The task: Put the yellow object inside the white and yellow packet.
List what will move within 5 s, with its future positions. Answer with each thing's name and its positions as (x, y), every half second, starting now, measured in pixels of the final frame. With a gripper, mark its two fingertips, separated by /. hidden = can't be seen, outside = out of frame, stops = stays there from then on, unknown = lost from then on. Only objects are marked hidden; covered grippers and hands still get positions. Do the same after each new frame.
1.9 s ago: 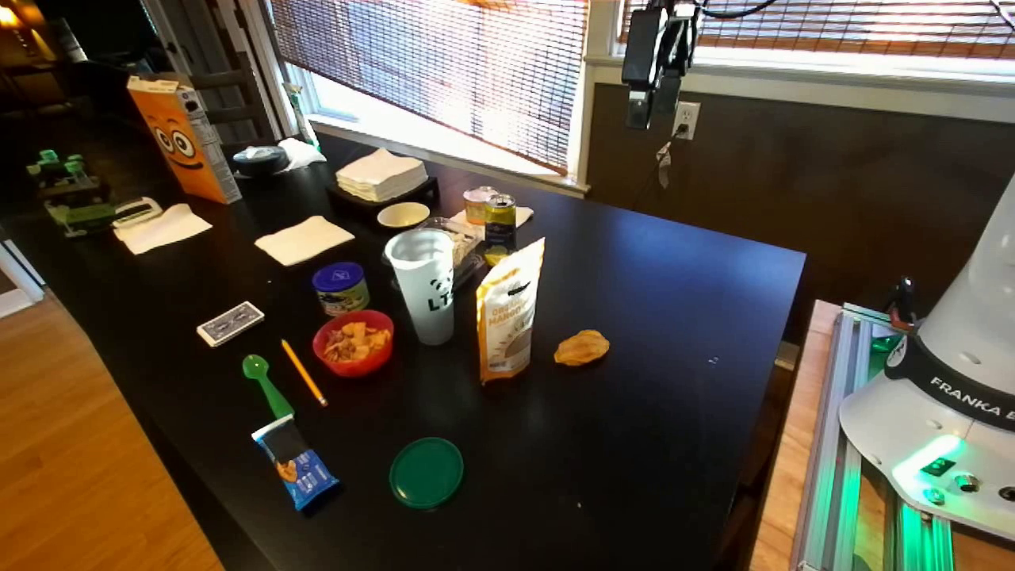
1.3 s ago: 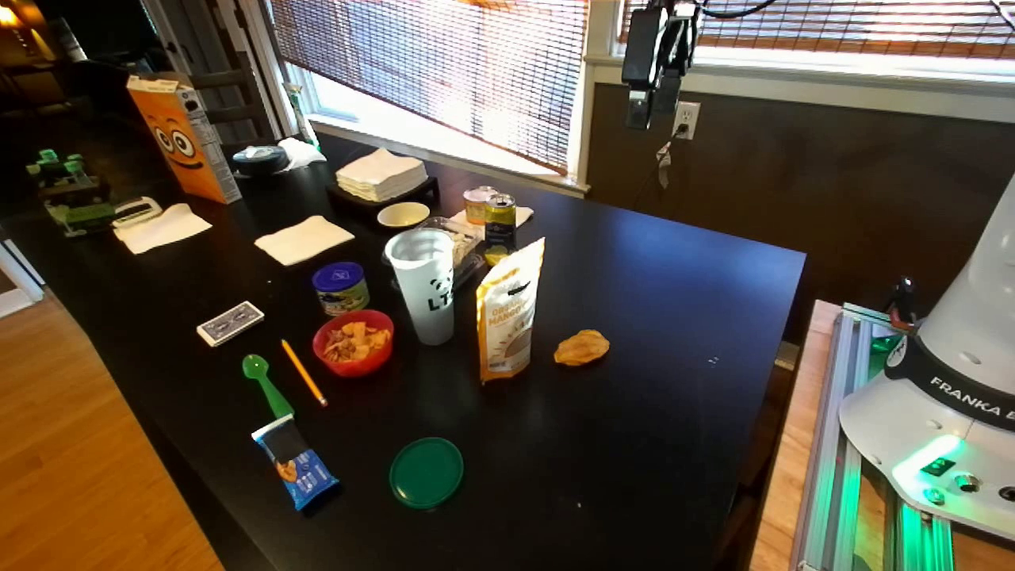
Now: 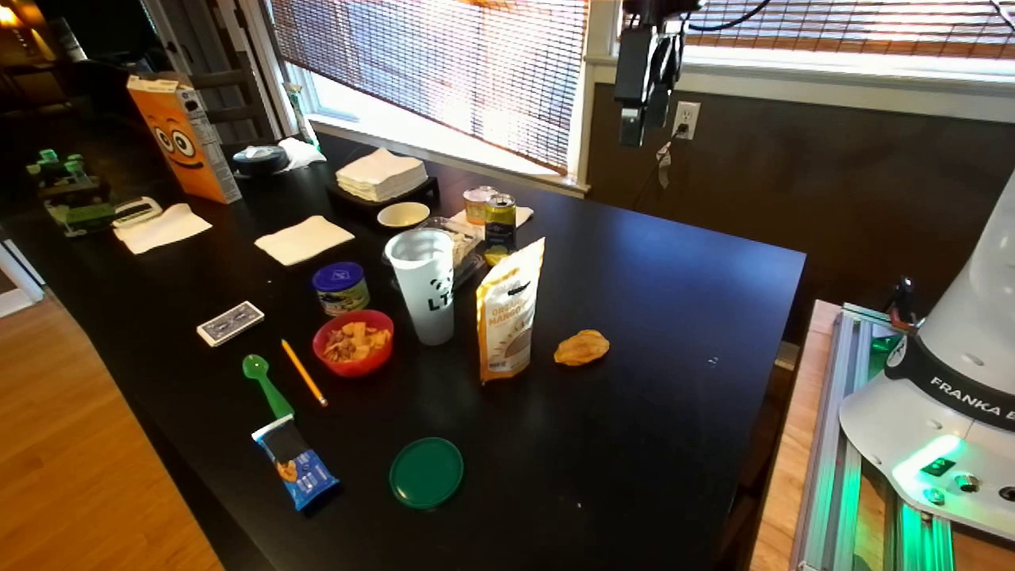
gripper: (654, 125)/(631, 144) (613, 177)/(611, 213) (615, 207)/(622, 246) (612, 210)/(623, 248) (604, 241)/(617, 277) (573, 275)/(590, 313) (566, 312)/(588, 351) (576, 322)/(600, 360) (580, 328)/(607, 364) (582, 338)/(604, 366) (581, 338)/(601, 363)

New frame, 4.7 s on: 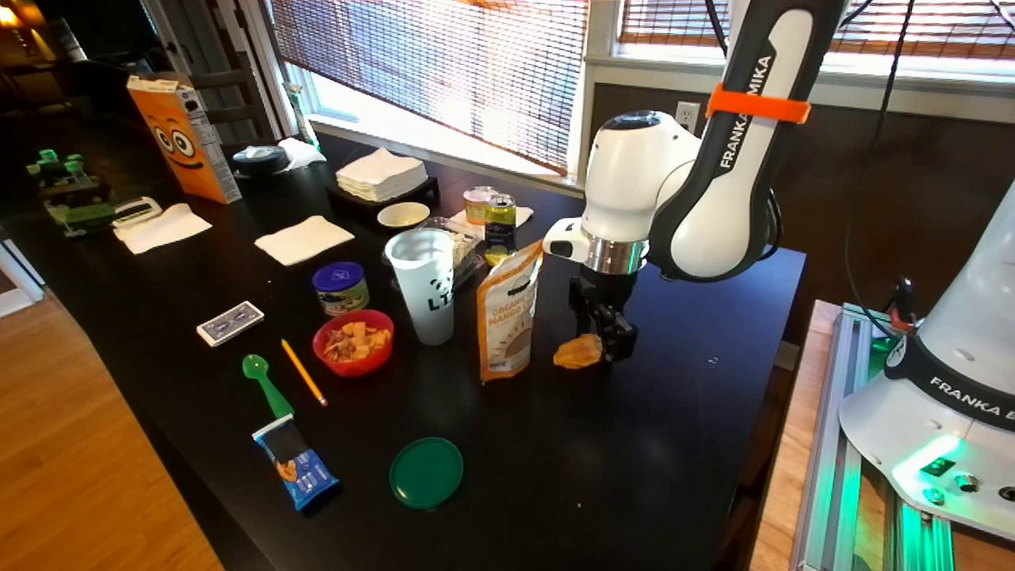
yellow dried mango slice: (580, 351) (576, 346) (569, 338) (562, 330) (558, 325) (559, 317) (570, 305) (592, 287) (594, 268) (568, 248) (552, 225)
gripper: (582, 338)/(603, 365) (581, 336)/(598, 359) (577, 331)/(590, 348) (574, 327)/(581, 336) (573, 320)/(573, 321) (575, 306)/(575, 307) (581, 293)/(582, 294) (608, 258)/(609, 258) (607, 247)/(608, 247) (582, 224)/(583, 225) (560, 192)/(561, 192)

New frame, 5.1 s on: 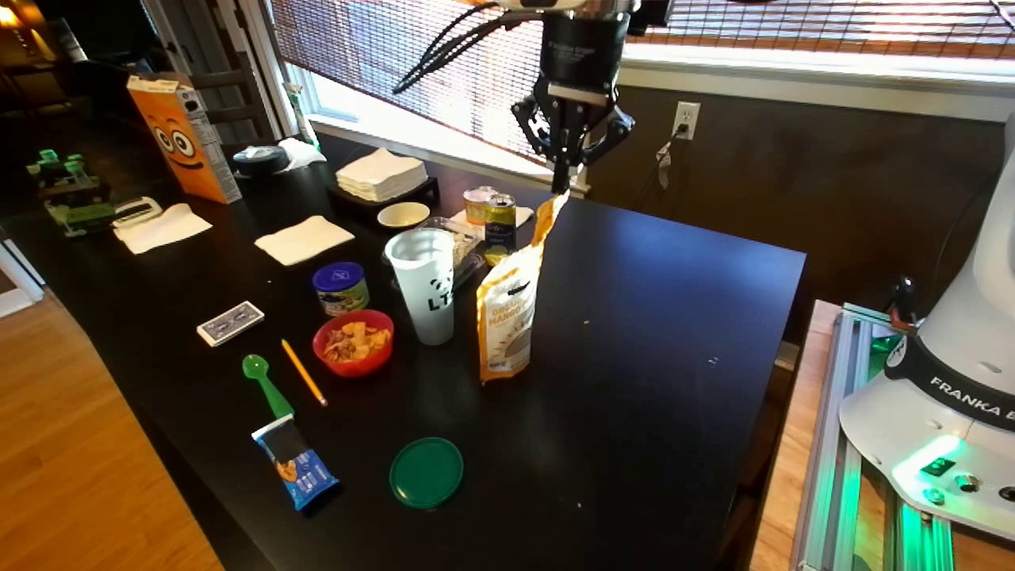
yellow dried mango slice: (549, 219) (544, 222) (537, 227) (529, 233) (522, 238) (521, 243) (525, 245) (529, 244) (523, 249) (516, 253) hidden
gripper: (559, 189)/(560, 189) (552, 195)/(553, 195) (543, 203)/(544, 203) (536, 208)/(537, 208) (531, 213)/(532, 213) (530, 219)/(531, 219) (537, 223)/(538, 223) (540, 220)/(541, 220) (531, 229)/(532, 229) (520, 227)/(539, 233) (503, 213)/(546, 226)

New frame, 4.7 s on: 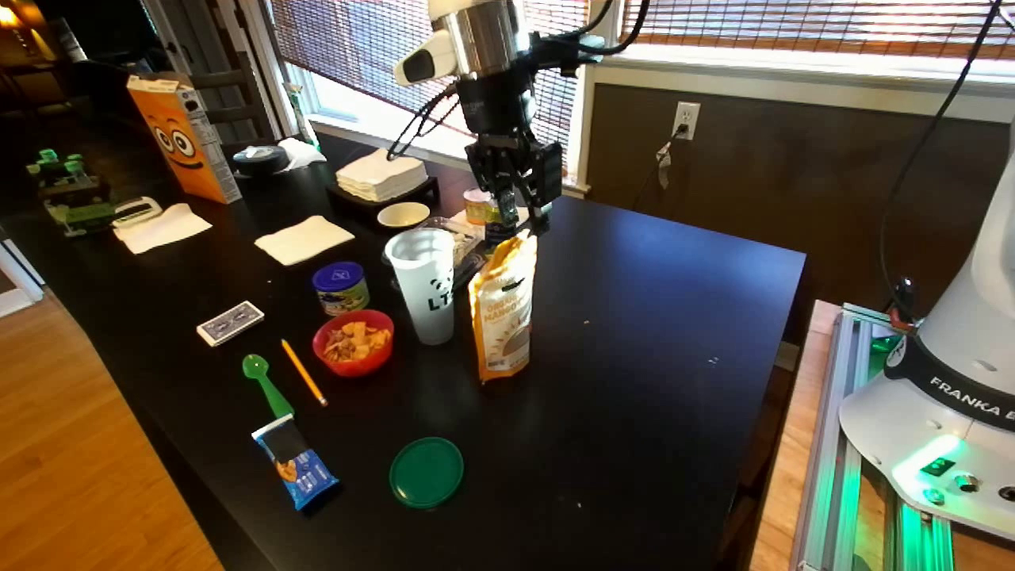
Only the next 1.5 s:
gripper: (513, 222)/(541, 231) (503, 208)/(547, 222) (500, 168)/(528, 189) (526, 129)/(530, 157)

